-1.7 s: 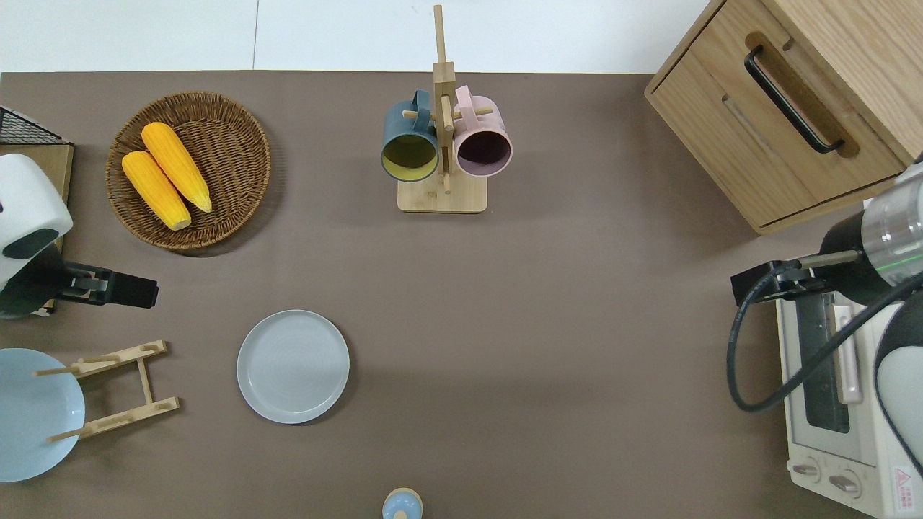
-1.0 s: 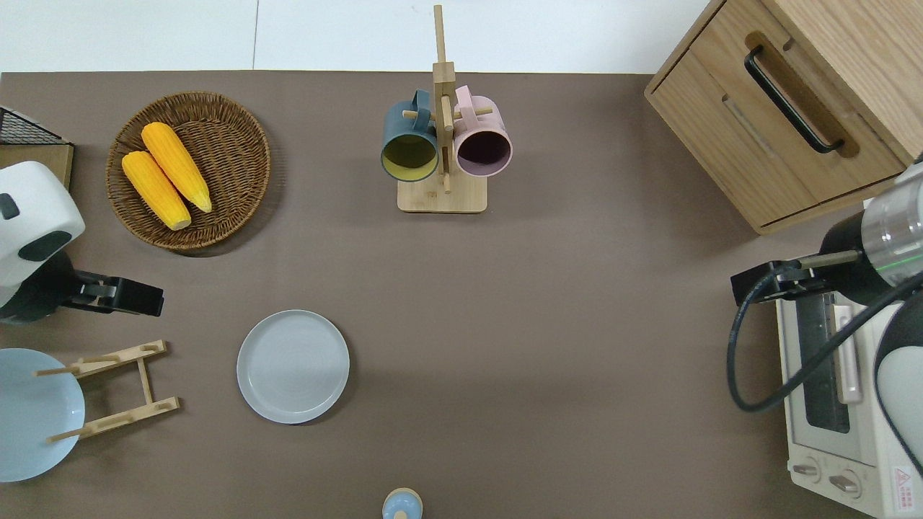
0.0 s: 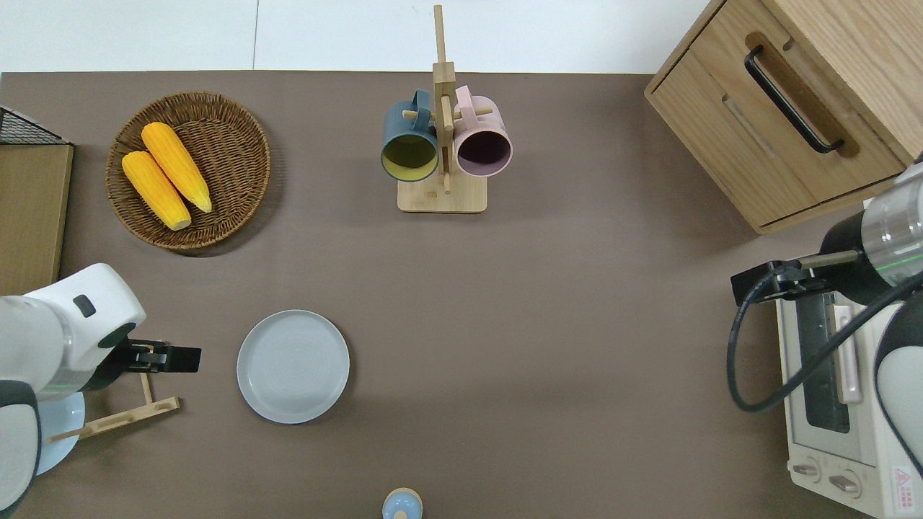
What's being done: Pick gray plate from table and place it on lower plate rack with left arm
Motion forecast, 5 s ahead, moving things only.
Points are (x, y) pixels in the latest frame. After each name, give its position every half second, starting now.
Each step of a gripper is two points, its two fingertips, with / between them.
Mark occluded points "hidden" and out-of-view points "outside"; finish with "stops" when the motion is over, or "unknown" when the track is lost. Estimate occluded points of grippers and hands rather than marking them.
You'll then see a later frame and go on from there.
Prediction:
gray plate: (293, 366) (293, 366) (293, 366) (293, 366) (292, 366) (291, 367) (288, 362) (284, 353) (281, 345) (260, 341) (232, 346)
robot's left gripper: (192, 358)/(123, 354) (224, 362)/(164, 360) (243, 368)/(188, 373) (251, 371)/(200, 377) (257, 372)/(210, 377) (242, 373)/(236, 374) (241, 372)/(238, 372) (238, 364)/(236, 364) (223, 349)/(221, 349) (195, 343)/(192, 343) (169, 346)/(166, 346)

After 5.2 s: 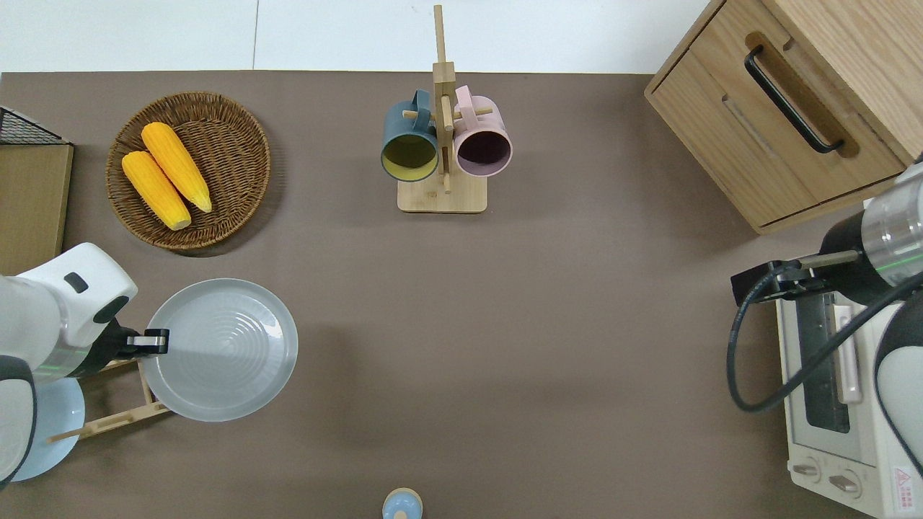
gray plate: (219, 349) hidden hidden hidden hidden hidden hidden hidden hidden (102, 388) (102, 388)
robot's left gripper: (149, 350)/(146, 350) (71, 369)/(68, 369) outside outside (8, 388)/(5, 388) (39, 384)/(36, 384) (49, 384)/(26, 384) (67, 380)/(3, 379) (102, 365)/(17, 365) (147, 344)/(64, 348) (184, 316)/(107, 323)

